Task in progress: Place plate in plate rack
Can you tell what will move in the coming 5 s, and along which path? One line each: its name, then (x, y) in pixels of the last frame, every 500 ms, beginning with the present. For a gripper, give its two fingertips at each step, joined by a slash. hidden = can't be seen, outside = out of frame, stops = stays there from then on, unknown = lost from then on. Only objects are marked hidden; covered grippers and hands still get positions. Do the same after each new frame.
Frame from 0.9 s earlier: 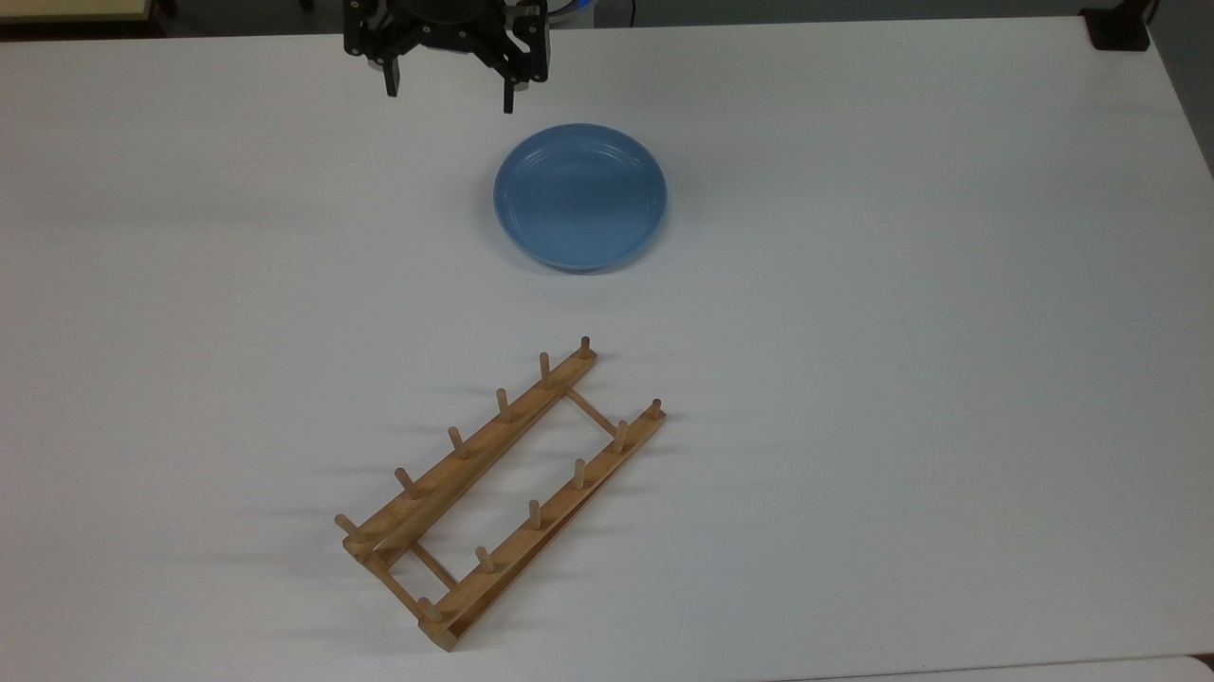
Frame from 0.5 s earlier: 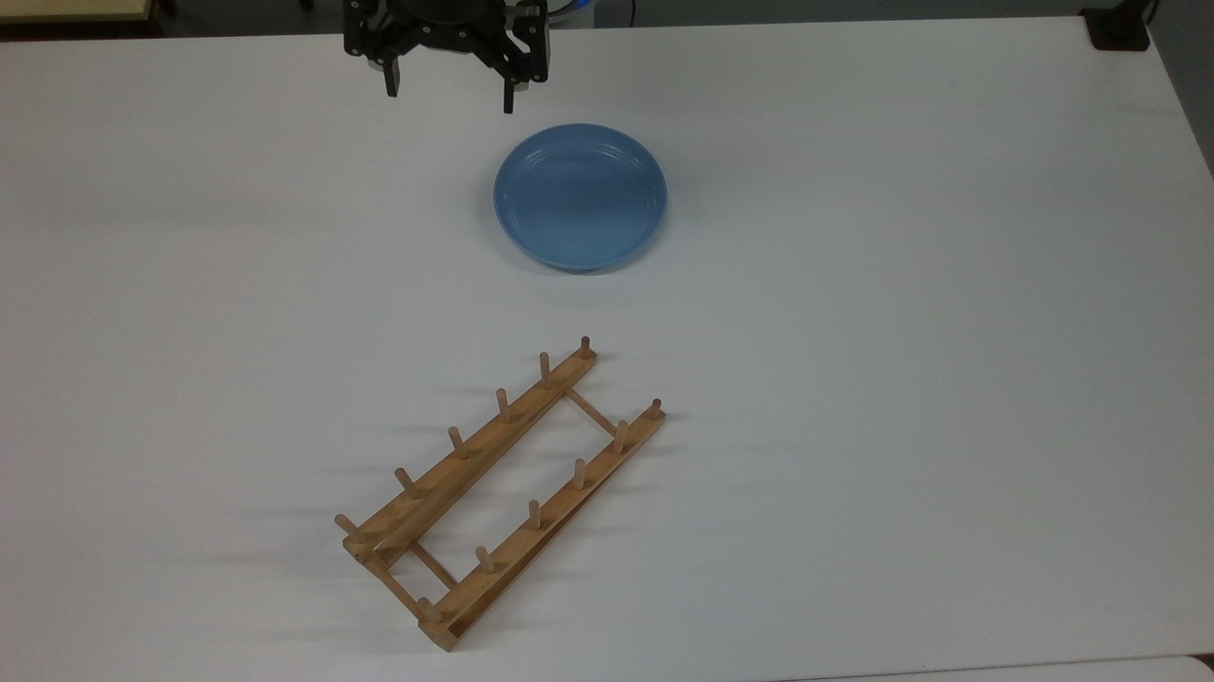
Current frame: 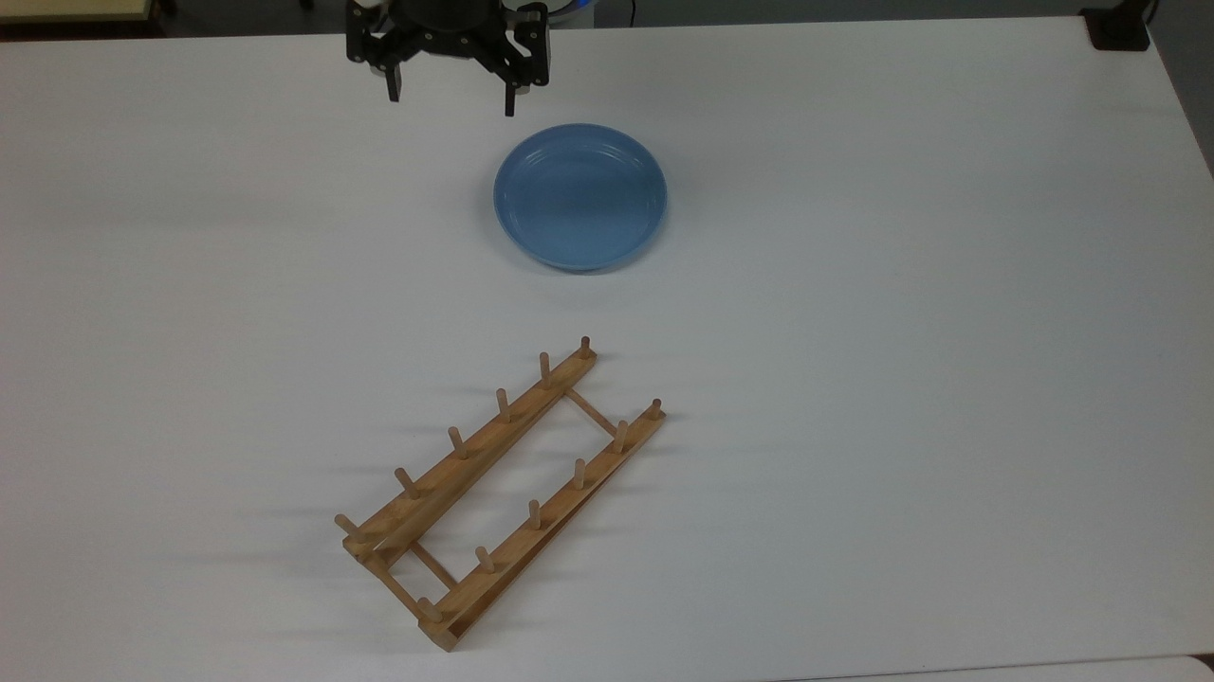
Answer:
blue plate: (580, 197) (580, 197) (580, 197) (580, 197) (575, 192) (595, 185) (589, 227) (543, 324) (492, 408) (490, 429) (489, 439)
gripper: (401, 93)/(505, 105) (429, 162)/(516, 138) (457, 222)/(510, 197) (488, 224)/(513, 211) (499, 220)/(503, 218) (498, 211)/(502, 209) (489, 187)/(494, 186) (426, 268)/(433, 268) (383, 338)/(389, 340) (387, 354)/(393, 356) (383, 360)/(389, 362)

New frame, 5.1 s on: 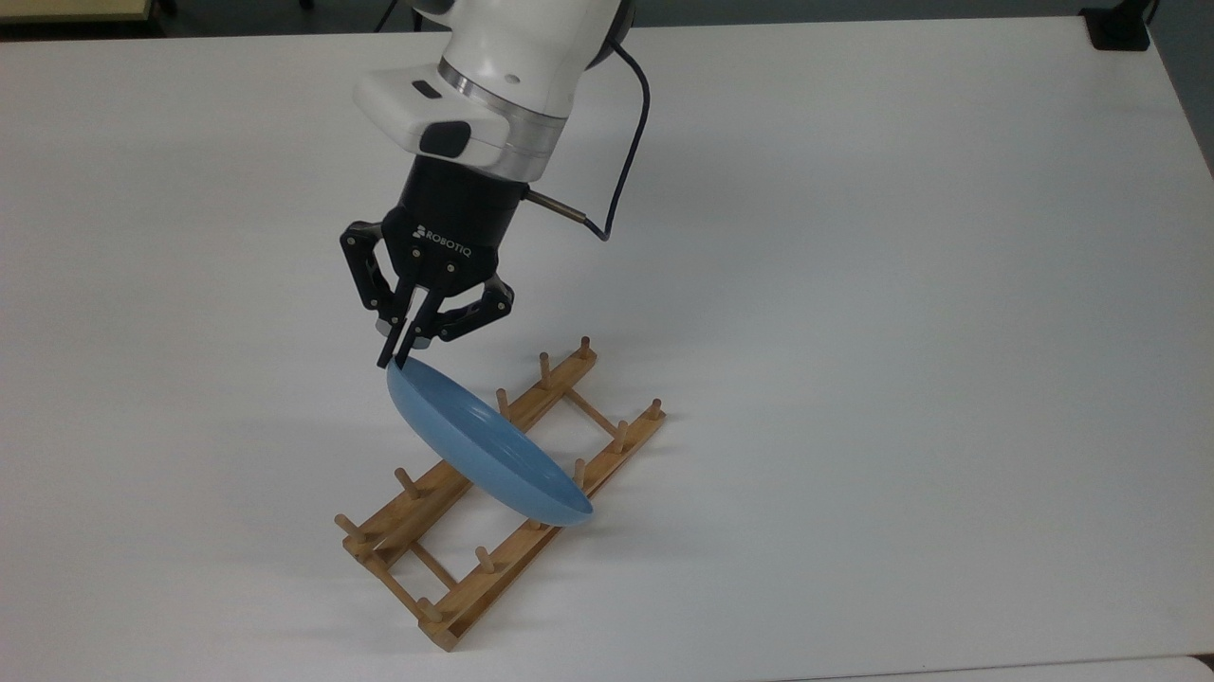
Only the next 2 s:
gripper: (386, 363)/(391, 366) (377, 360)/(428, 381) (365, 344)/(451, 380) (419, 287)/(518, 331) (464, 165)/(569, 181)

